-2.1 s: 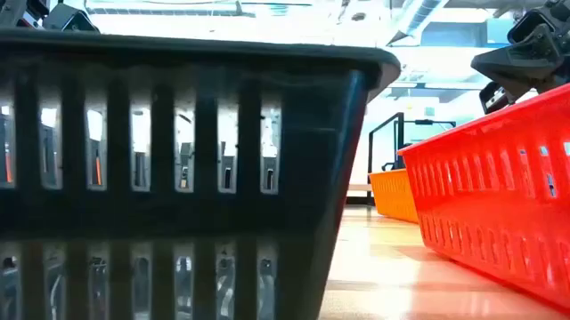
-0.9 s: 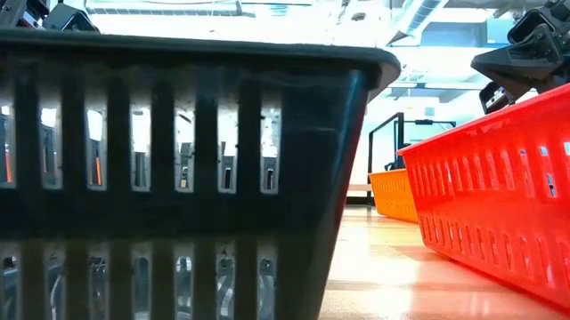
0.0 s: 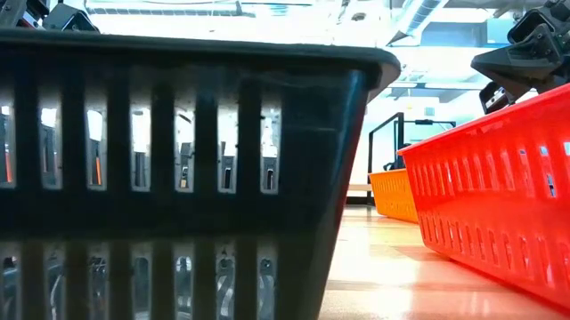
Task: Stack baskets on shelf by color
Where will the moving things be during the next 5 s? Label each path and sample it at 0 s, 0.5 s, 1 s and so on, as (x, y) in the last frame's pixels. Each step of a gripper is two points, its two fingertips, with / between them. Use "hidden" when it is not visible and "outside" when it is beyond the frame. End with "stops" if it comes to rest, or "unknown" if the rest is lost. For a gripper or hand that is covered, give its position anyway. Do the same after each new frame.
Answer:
left gripper: (111, 52)/(107, 50) (106, 96)/(99, 96) (102, 127)/(94, 127) stops
right gripper: (471, 65)/(475, 59) (471, 65)/(474, 59) (462, 47)/(465, 42) (451, 24)/(455, 21) (455, 28)/(461, 26) (498, 98)/(508, 99) (506, 130)/(514, 130) (480, 159)/(494, 159) (452, 176)/(476, 177) (450, 167)/(483, 168) (469, 167)/(497, 167)

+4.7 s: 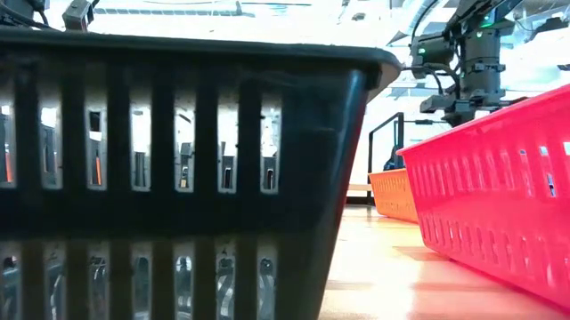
small red basket: hidden hidden hidden hidden (427, 85) (352, 39) hidden (297, 128) (297, 137) (297, 148) hidden
right gripper: (456, 160)/(492, 160) (477, 172)/(501, 172) (497, 182)/(506, 182) (487, 120)/(494, 120) (454, 62)/(459, 62) (365, 40)/(371, 41) (320, 94)/(325, 96) (306, 115)/(311, 117) (309, 129)/(315, 131) (310, 146)/(315, 148) (314, 154)/(321, 156)

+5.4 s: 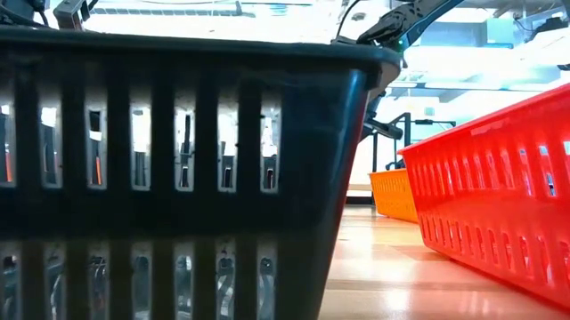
right gripper: (310, 157)/(319, 160) (301, 157)/(309, 160) (299, 148)/(307, 150) (297, 111)/(307, 114) (299, 148)/(307, 150) (304, 140)/(310, 142) (286, 113)/(293, 115) (275, 134)/(281, 136) (281, 158)/(287, 159) (294, 166)/(300, 167) (305, 159)/(311, 159)

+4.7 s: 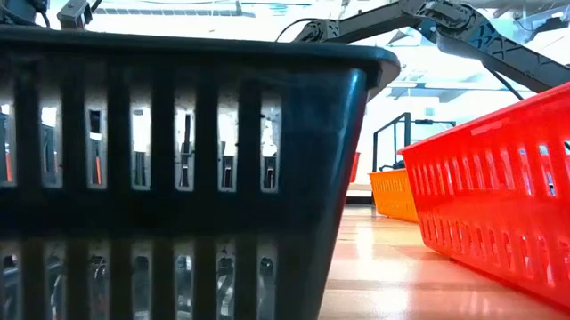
small red basket: (330, 167) (336, 167) (336, 167) (336, 167) (338, 168) (342, 168) stops
right gripper: (301, 167)/(307, 168) (307, 153)/(313, 154) (304, 150)/(311, 150) (301, 146)/(308, 147) (305, 148)/(311, 148) (307, 134)/(313, 135) (321, 68)/(326, 69) (375, 62)/(386, 60) (448, 111)/(468, 108) (460, 163)/(490, 162) (454, 188)/(470, 188)

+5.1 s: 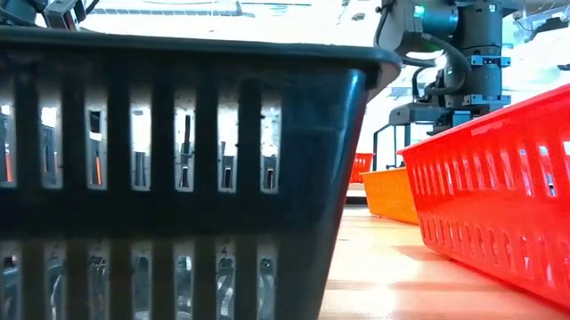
orange basket: (411, 196) (399, 148) (305, 41) (288, 54) (290, 97) (292, 140) (292, 141) (292, 141) (292, 142) (293, 147) (295, 160)
right gripper: (452, 191)/(465, 191) (422, 120)/(430, 120) (329, 30)/(336, 32) (308, 46)/(314, 49) (303, 90)/(309, 92) (299, 133)/(305, 135) (300, 134)/(305, 136) (300, 134)/(305, 135) (299, 134)/(305, 136) (301, 140)/(306, 142) (303, 154)/(308, 156)

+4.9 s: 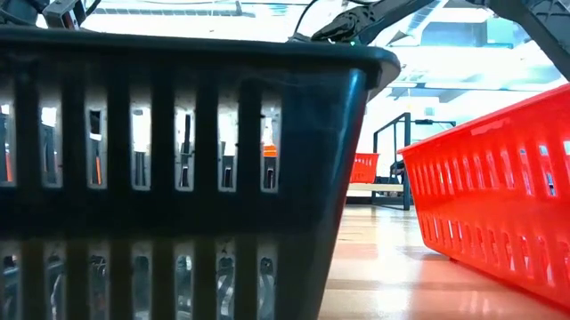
right gripper: (303, 154)/(308, 156) (303, 156)/(309, 158) (299, 154)/(312, 158) (289, 138)/(307, 142) (271, 104)/(288, 110) (265, 101)/(282, 106) (260, 98)/(276, 103) (249, 91)/(265, 98) (231, 78)/(245, 88) stops

